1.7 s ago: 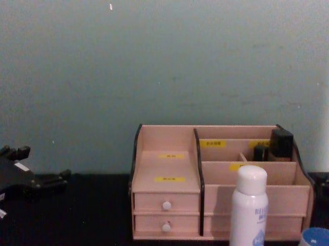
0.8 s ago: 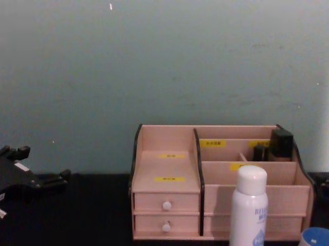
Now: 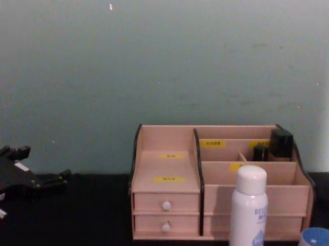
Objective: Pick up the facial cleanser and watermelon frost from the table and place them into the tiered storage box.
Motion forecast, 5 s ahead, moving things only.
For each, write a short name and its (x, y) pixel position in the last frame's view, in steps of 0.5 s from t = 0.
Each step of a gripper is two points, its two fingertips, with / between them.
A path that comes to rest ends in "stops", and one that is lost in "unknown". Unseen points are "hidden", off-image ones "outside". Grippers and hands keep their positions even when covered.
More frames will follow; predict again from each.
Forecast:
white spray bottle: (249, 220) (249, 220) (249, 220) (249, 220) (249, 220) (249, 220) (249, 220) (249, 220) (250, 220) (250, 213) (253, 182)
robot's right gripper: outside (306, 175)/outside (260, 206)/(287, 177) (249, 216)/(275, 191) (239, 225)/(265, 202) (236, 229)/(262, 207) (232, 229)/(257, 207) (232, 230)/(257, 208) (236, 225)/(252, 211) (236, 224)/(252, 211) (237, 219)/(251, 205)

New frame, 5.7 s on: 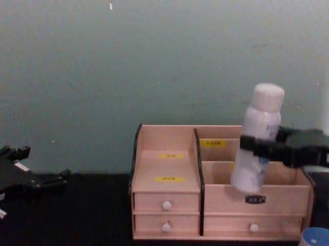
white spray bottle: (258, 138) (249, 127) (240, 116) (234, 116) (233, 130) (232, 139) (231, 143) (230, 145) stops
robot's right gripper: (245, 141)/(261, 133) (240, 115)/(257, 109) (229, 112)/(246, 106) (224, 117)/(240, 111) (223, 131)/(239, 125) (223, 141)/(239, 135) (223, 141)/(239, 135) (219, 143)/(245, 134) (218, 138)/(246, 128) (234, 122)/(262, 112) (280, 145)/(309, 132)

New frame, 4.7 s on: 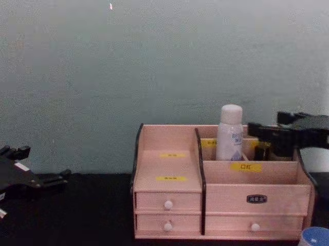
robot's right gripper: (249, 128)/(278, 117) (296, 163)/(325, 149) (307, 212)/outside (305, 237)/outside outside outside outside outside outside outside outside

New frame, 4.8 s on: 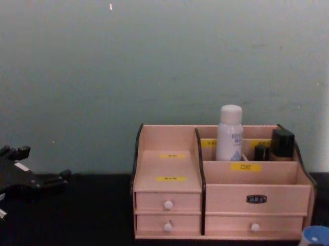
frosted jar with blue lid: (316, 244) (314, 240) (280, 208) (246, 187) (212, 167) (190, 156) (176, 157) (171, 157) stops
robot's right gripper: outside (313, 238)/outside (275, 200)/(293, 185) (232, 169)/(249, 154) (203, 158)/(221, 144) (185, 148)/(202, 136) (171, 150)/(188, 138) (166, 151)/(183, 139) (166, 151)/(183, 140) stops

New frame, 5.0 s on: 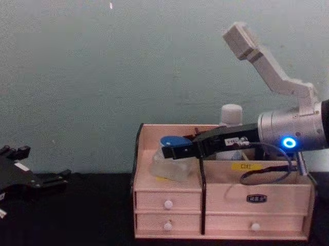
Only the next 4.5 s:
robot's right gripper: (166, 152)/(184, 142) (163, 154)/(188, 140) (168, 144)/(193, 129) (207, 129)/(232, 116) (304, 126)/outside outside outside stops

